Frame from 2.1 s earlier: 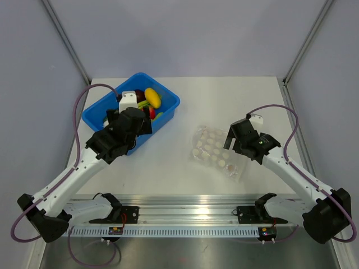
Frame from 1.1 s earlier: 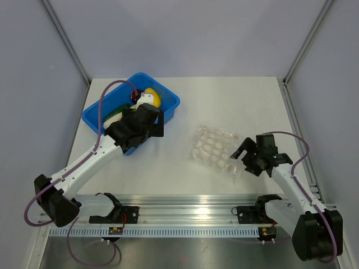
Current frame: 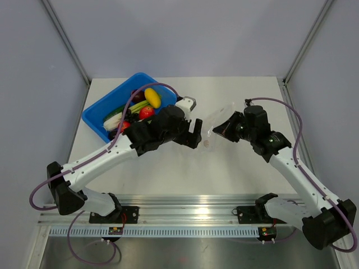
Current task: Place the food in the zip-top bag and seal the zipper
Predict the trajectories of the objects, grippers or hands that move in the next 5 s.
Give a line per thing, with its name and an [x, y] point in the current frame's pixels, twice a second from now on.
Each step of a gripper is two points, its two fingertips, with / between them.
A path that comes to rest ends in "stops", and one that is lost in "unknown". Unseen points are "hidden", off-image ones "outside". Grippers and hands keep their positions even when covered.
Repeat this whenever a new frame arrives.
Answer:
clear zip-top bag: [204, 133] [196, 135] [194, 135] [193, 135] [193, 134] [194, 134] [195, 134] [202, 132] [216, 129] [215, 136] [216, 137]
robot's left gripper: [182, 130]/[200, 138] [191, 132]/[208, 137] [194, 140]/[205, 144] [199, 140]/[199, 140] [194, 135]/[194, 135] [194, 134]/[194, 134] [194, 135]/[194, 135] [183, 133]/[203, 136] [192, 124]/[209, 128] [200, 131]/[207, 132] [150, 105]/[167, 101]
robot's right gripper: [214, 130]/[214, 130] [203, 132]/[203, 132] [202, 131]/[202, 131] [202, 131]/[202, 131] [219, 121]/[229, 129] [213, 140]/[221, 149] [209, 138]/[212, 142] [215, 127]/[215, 127] [220, 122]/[220, 122] [227, 132]/[227, 132] [223, 129]/[223, 129]

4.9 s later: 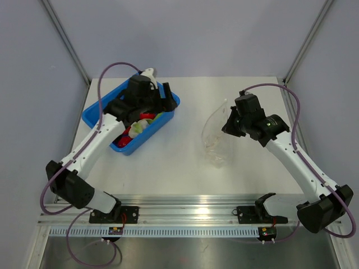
clear zip-top bag: [217, 137] [215, 137] [214, 136] [212, 137] [208, 137] [200, 133] [197, 132] [193, 131] [192, 132] [188, 137] [190, 138]
white cauliflower with green leaves: [140, 128] [140, 128] [140, 127] [138, 120] [141, 105] [165, 107] [181, 116] [181, 119] [182, 121] [177, 129] [183, 135]
robot's left gripper: [159, 107]/[177, 105] [131, 128]/[148, 121] [132, 132]/[144, 128] [133, 122]/[134, 122] [133, 109]/[134, 109] [155, 110]/[155, 110] [172, 119]/[172, 119] [173, 123]/[173, 123] [173, 127]/[173, 127] [169, 130]/[170, 130] [174, 134]/[174, 134]
robot's right gripper: [224, 129]/[224, 129] [222, 129]/[222, 129] [220, 129]/[220, 129] [218, 129]/[218, 129] [206, 128]/[206, 128] [195, 122]/[195, 122] [193, 122]/[193, 122] [193, 120]/[193, 120] [194, 123]/[194, 123] [189, 120]/[189, 120] [181, 120]/[181, 120]

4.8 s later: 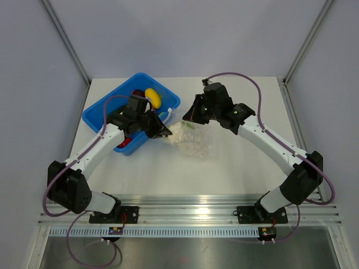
clear zip-top bag: [188, 136] [194, 141] [182, 143] [183, 144] [190, 140] [202, 133] [207, 137] [209, 139] stops
white cauliflower with green leaves: [179, 133] [190, 140] [189, 151] [189, 151] [191, 150] [201, 140] [206, 145] [207, 146] [211, 148] stops
robot's left gripper: [170, 134]/[171, 134] [173, 135]/[185, 127] [165, 128]/[174, 127] [152, 143]/[164, 141] [174, 131]/[174, 131] [195, 115]/[195, 115] [196, 128]/[196, 128] [197, 128]/[197, 128] [176, 109]/[191, 108] [140, 105]/[155, 100] [144, 98]/[157, 92]
robot's right gripper: [184, 118]/[184, 118] [180, 123]/[180, 123] [183, 124]/[183, 124] [185, 125]/[185, 125] [200, 122]/[200, 122] [216, 120]/[216, 120] [218, 130]/[224, 131] [222, 131]/[222, 131] [217, 126]/[217, 126] [215, 125]/[215, 125] [213, 126]/[213, 126]

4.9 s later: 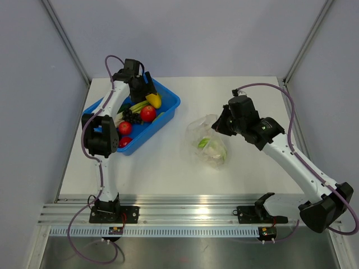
yellow mango: [153, 98] [153, 98] [153, 99] [150, 96] [155, 94] [181, 110] [197, 133] [198, 146] stops
robot's left gripper: [141, 100]/[155, 94] [146, 101]/[159, 95] [148, 99]/[156, 95] [143, 99]/[152, 96] [142, 94]/[152, 91] [177, 108]/[186, 109] [193, 131]/[202, 132] [183, 120]/[199, 125] [128, 113]/[144, 110] [116, 127]/[132, 122] [119, 129]/[131, 124]

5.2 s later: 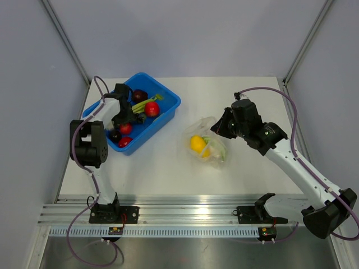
red tomato: [126, 128] [126, 113] [176, 122] [204, 134] [215, 144] [217, 147] stops
bunch of dark grapes: [133, 117] [134, 120] hidden hidden hidden [128, 124] [128, 124] [128, 124] [129, 123] [129, 121] [130, 114]
robot's left gripper: [120, 128]/[130, 125] [119, 112]/[131, 109] [172, 123]/[183, 124] [195, 129]/[209, 129] [192, 125]/[204, 127] [146, 111]/[160, 108] [116, 122]/[132, 117] [115, 129]/[129, 122] [120, 131]/[131, 121] [124, 124]/[126, 122] [121, 112]/[122, 110]

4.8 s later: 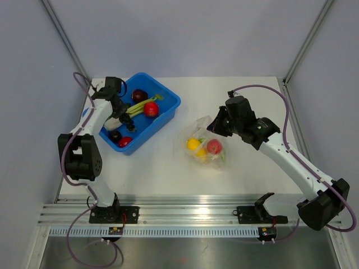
clear zip-top bag: [202, 143] [202, 143] [202, 143] [199, 146] [199, 147] [200, 147] [200, 147] [202, 148] [204, 148] [204, 148] [199, 119]
white cauliflower with green leaves: [212, 151] [212, 151] [212, 151] [209, 154] [208, 156] [209, 156] [209, 156] [210, 155] [213, 155] [212, 155] [205, 130]
yellow mango: [197, 148] [197, 148] [197, 148] [194, 151] [193, 153] [194, 153] [194, 153] [194, 153] [196, 153] [196, 153] [190, 133]
red tomato: [214, 147] [214, 147] [214, 147] [212, 149] [211, 150] [212, 150] [212, 150] [214, 149] [216, 149] [216, 149] [208, 125]
bunch of dark grapes: [127, 120] [136, 103] [166, 111] [197, 131] [196, 132] [194, 134] [198, 137] [200, 142] [202, 148] [201, 148] [198, 124]
robot's left gripper: [120, 115]/[122, 114] [123, 94]/[125, 93] [166, 99]/[168, 98] [198, 123]/[200, 122] [195, 126]/[196, 126] [191, 127]/[193, 127] [197, 130]/[198, 130] [198, 135]/[211, 136] [182, 127]/[195, 133] [178, 146]/[181, 146] [191, 115]/[191, 115]
robot's right gripper: [209, 128]/[209, 128] [208, 128]/[208, 128] [208, 128]/[208, 128] [210, 126]/[210, 126] [211, 128]/[211, 128] [212, 128]/[212, 128] [211, 127]/[211, 127] [212, 128]/[212, 128] [212, 128]/[212, 128] [212, 129]/[212, 129] [212, 104]/[212, 104]

